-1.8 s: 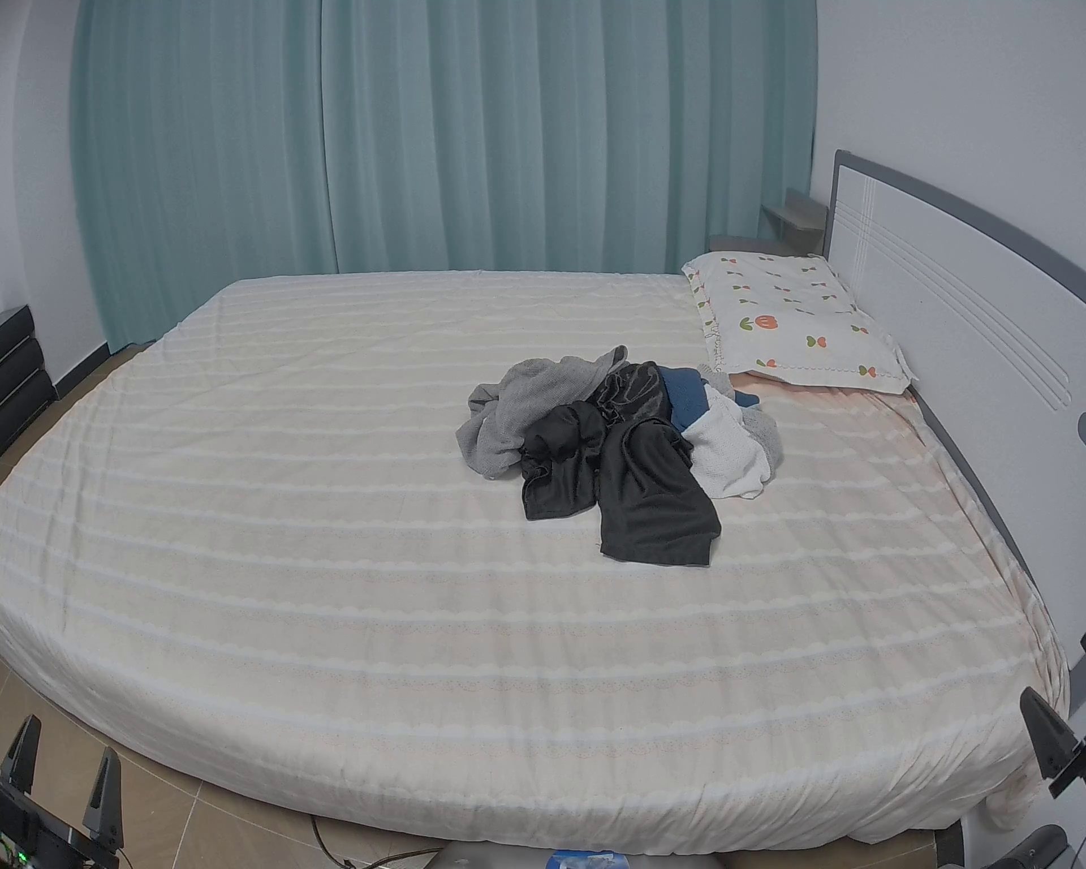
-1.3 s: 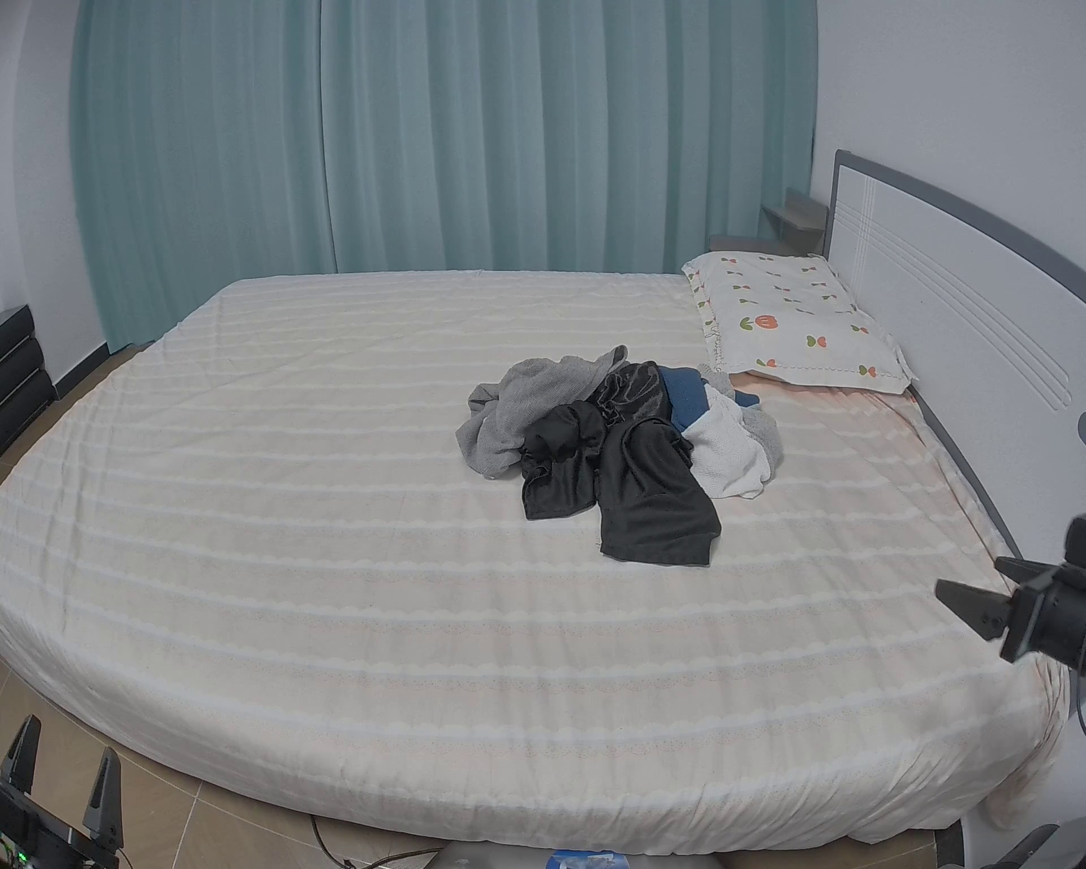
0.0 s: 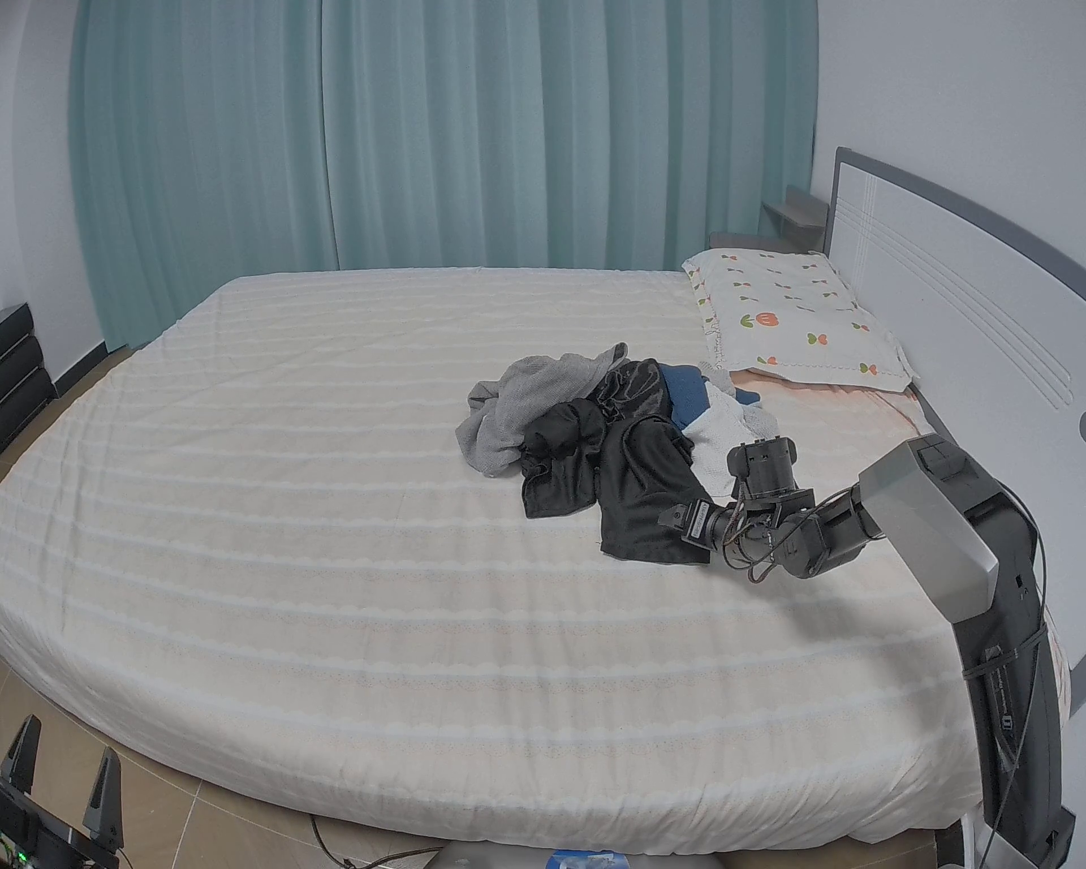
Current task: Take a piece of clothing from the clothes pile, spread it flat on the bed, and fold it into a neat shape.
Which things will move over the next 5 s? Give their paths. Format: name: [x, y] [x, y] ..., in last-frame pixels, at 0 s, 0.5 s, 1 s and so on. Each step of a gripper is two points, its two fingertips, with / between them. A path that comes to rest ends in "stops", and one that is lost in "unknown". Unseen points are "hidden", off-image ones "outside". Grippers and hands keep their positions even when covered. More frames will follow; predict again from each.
black T-shirt: [624, 484] [624, 484] [626, 485] [655, 493] [702, 495] [739, 507] [743, 514] [732, 517] [731, 511] [731, 501] [731, 497]
robot's left gripper: [40, 720]/[113, 752] [40, 720]/[113, 752] [40, 721]/[113, 753] [40, 721]/[113, 753] [40, 720]/[113, 753] [43, 720]/[117, 755] [27, 659]/[96, 704] [133, 650]/[214, 694] [300, 639]/[388, 673] [470, 636]/[561, 657] [535, 630]/[618, 645]
robot's right gripper: [664, 517]/[721, 540] [673, 528]/[680, 531] [688, 538]/[691, 540] [739, 494]/[742, 497] [826, 314]/[828, 319] [855, 301]/[855, 306] [849, 308]/[850, 313] [824, 316]/[825, 320] [817, 296]/[819, 301] [817, 275]/[819, 280] [818, 266]/[820, 271]

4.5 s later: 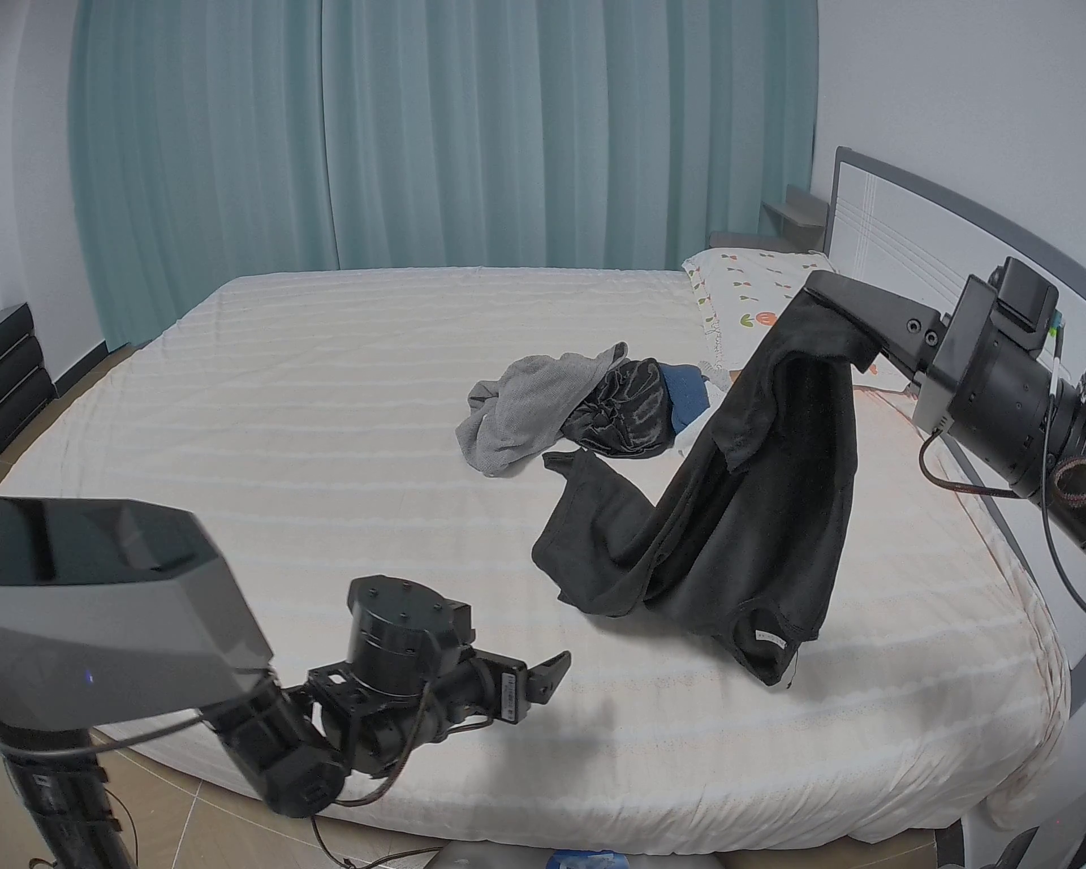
black T-shirt: [731, 501] [731, 497] [736, 491] [742, 485] [727, 503] [713, 521] [687, 474] [639, 562] [611, 596] [601, 592] [614, 591]
robot's left gripper: [470, 636]/[561, 657] [535, 630]/[618, 645] [552, 614]/[632, 627] [546, 593]/[617, 603] [543, 580]/[547, 581] [480, 494]/[485, 493] [381, 392]/[386, 389] [405, 506]/[409, 503] [430, 581]/[435, 579] [414, 584]/[418, 581] [407, 570]/[412, 567]
robot's right gripper: [817, 275]/[819, 280] [818, 266]/[820, 271] [821, 245]/[822, 250] [832, 232]/[833, 237] [836, 245]/[836, 251] [817, 277]/[819, 282] [818, 203]/[820, 208] [768, 435]/[771, 439] [732, 500]/[735, 502] [727, 510]/[730, 513] [740, 481]/[743, 484]

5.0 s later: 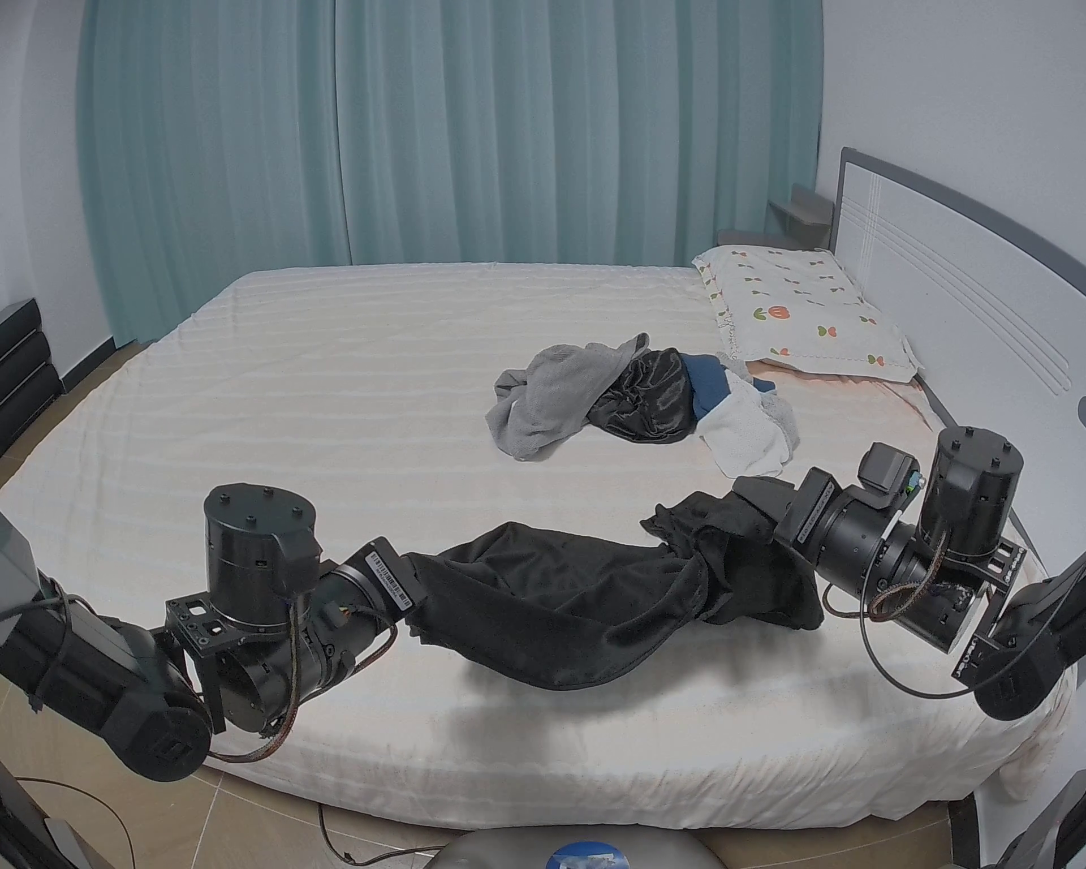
black T-shirt: [614, 591] [635, 587] [653, 590] [660, 592] [660, 594] [649, 600] [639, 602] [618, 593] [622, 577] [585, 495] [610, 474]
robot's left gripper: [407, 570]/[412, 567] [407, 568]/[412, 565] [399, 560]/[403, 557] [399, 560]/[403, 557] [394, 563]/[398, 560] [376, 563]/[380, 560] [354, 565]/[358, 562] [333, 566]/[337, 563] [291, 549]/[294, 546] [230, 369]/[233, 364] [309, 329]/[314, 324]
robot's right gripper: [740, 481]/[743, 484] [745, 472]/[748, 475] [752, 455]/[755, 458] [750, 457]/[754, 460] [746, 461]/[749, 464] [730, 469]/[733, 472] [737, 480]/[740, 483] [756, 482]/[759, 485] [860, 420]/[862, 423] [986, 171]/[986, 177] [862, 148]/[864, 153]

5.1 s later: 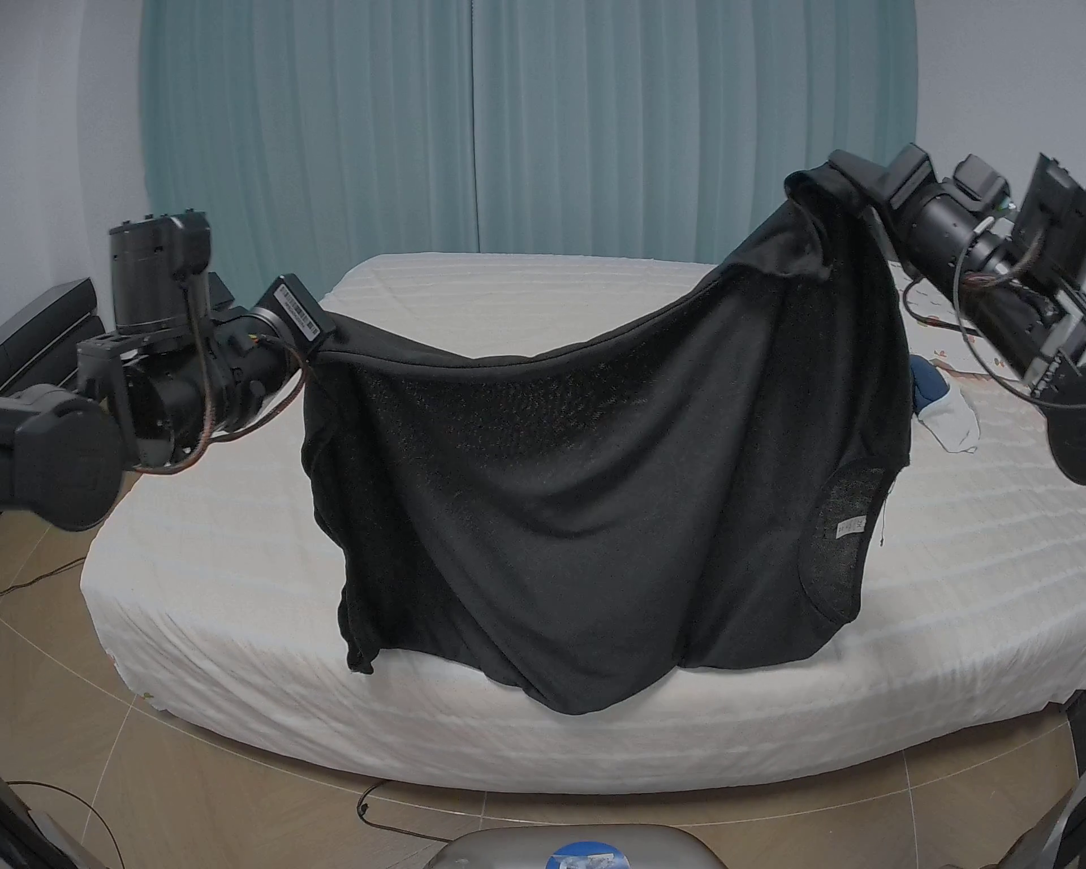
black T-shirt: [619, 474] [600, 540] [580, 606] [572, 633] [572, 633] [572, 633] [564, 642] [554, 653] [546, 664] stops
robot's left gripper: [320, 335]/[324, 330] [381, 405]/[385, 402] [401, 470]/[424, 454] [364, 528]/[416, 483] [374, 540]/[427, 493] [341, 581]/[397, 530] [321, 598]/[373, 538] [325, 600]/[375, 538] [335, 586]/[384, 524] [368, 566]/[423, 516] [378, 554]/[419, 531]
robot's right gripper: [834, 157]/[837, 162] [752, 274]/[755, 277] [717, 383]/[729, 391] [732, 430]/[773, 475] [772, 454]/[807, 506] [790, 485]/[823, 539] [791, 490]/[824, 545] [786, 501]/[819, 555] [782, 509]/[816, 562] [776, 517]/[811, 570] [775, 518]/[810, 570]

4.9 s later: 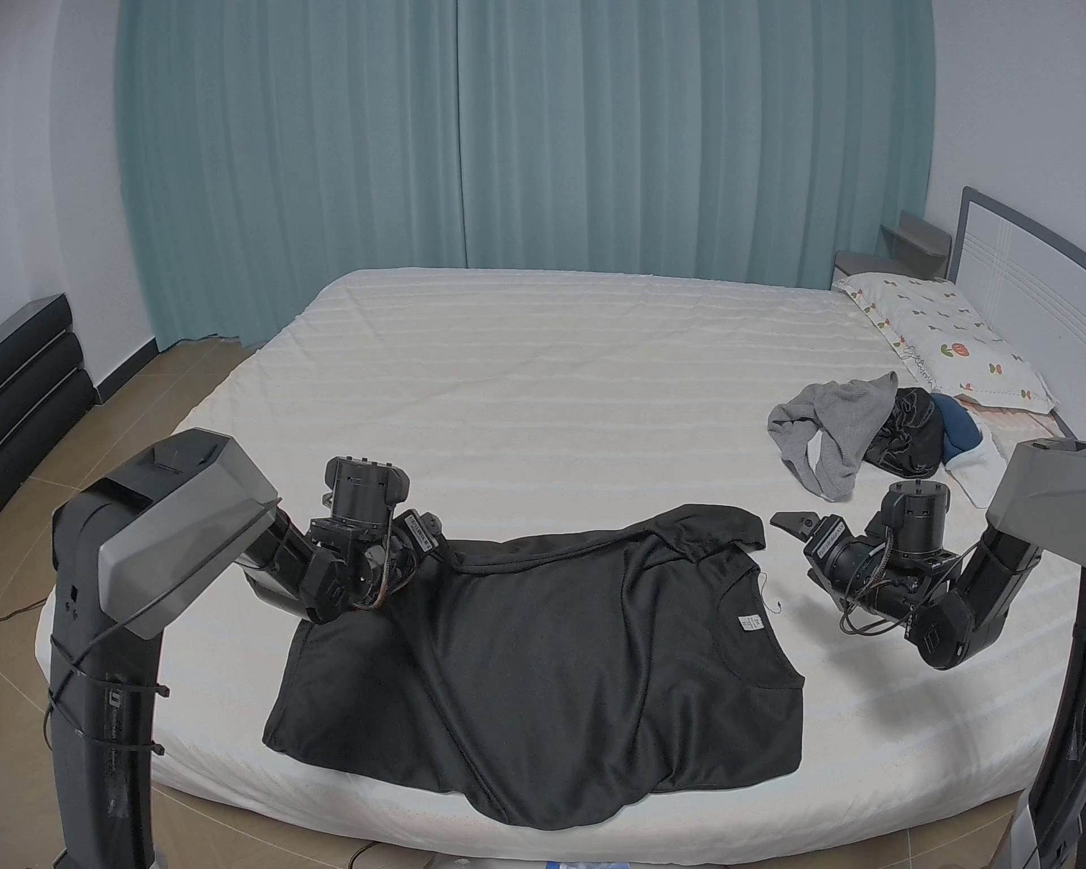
robot's left gripper: [377, 563]/[433, 527] [375, 521]/[378, 519] [344, 502]/[362, 486] [311, 513]/[359, 465] [297, 572]/[340, 511] [300, 574]/[333, 507] [303, 577]/[330, 506] [312, 593]/[342, 523] [327, 603]/[360, 534] stops
robot's right gripper: [775, 518]/[810, 570] [774, 521]/[808, 572] [769, 519]/[804, 570] [728, 515]/[767, 566] [702, 514]/[744, 564] [701, 519]/[743, 568] [696, 521]/[738, 570] [676, 514]/[720, 562] [659, 498]/[702, 544] [654, 435]/[693, 481] [692, 405]/[729, 446]

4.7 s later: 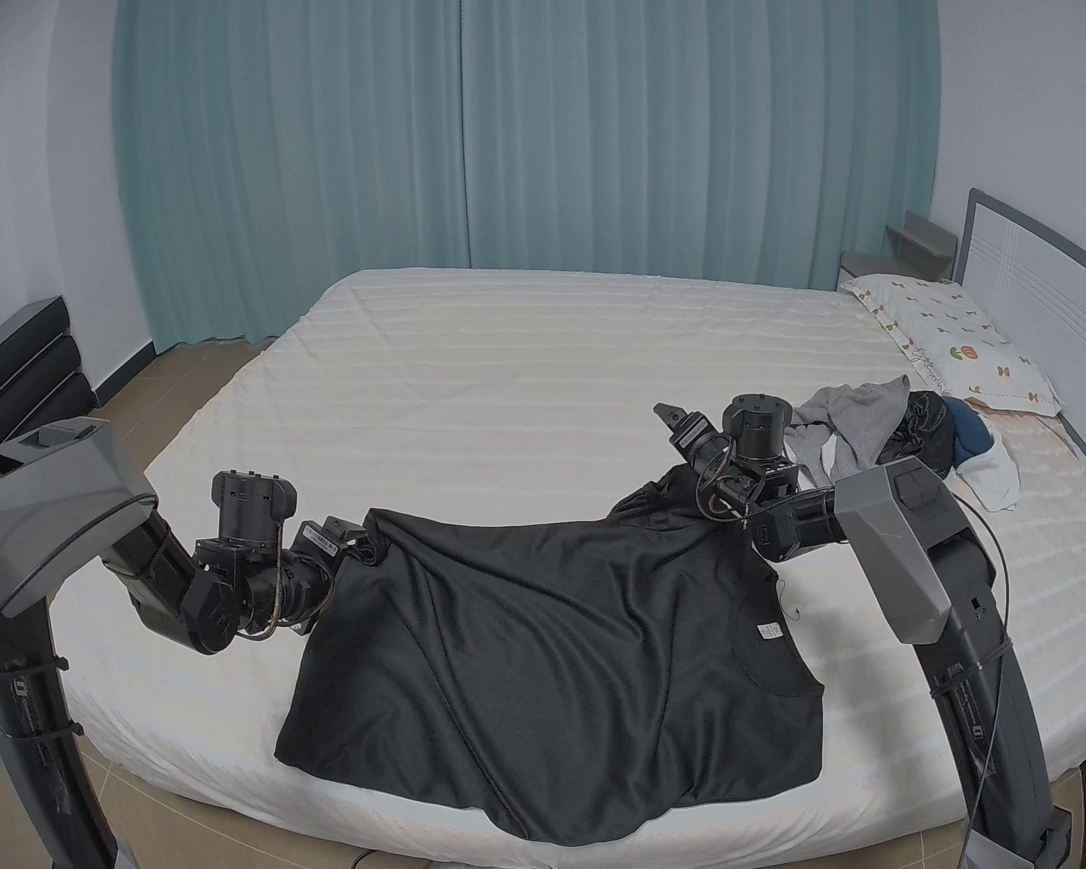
robot's left gripper: [328, 605]/[361, 536] [326, 597]/[357, 529] [318, 578]/[349, 510] [304, 551]/[343, 494] [333, 532]/[375, 479] [342, 531]/[385, 480] [346, 530]/[390, 481] [345, 521]/[391, 474] [371, 516]/[419, 475] [383, 482]/[386, 480] [376, 484]/[381, 480]
robot's right gripper: [662, 407]/[699, 452] [700, 428]/[738, 468] [707, 467]/[748, 500] [718, 497]/[721, 498] [732, 450]/[735, 452] [720, 419]/[762, 452] [707, 474]/[745, 501] [732, 424]/[734, 426] [726, 438]/[728, 440] [729, 435]/[732, 437] [733, 428]/[735, 430]

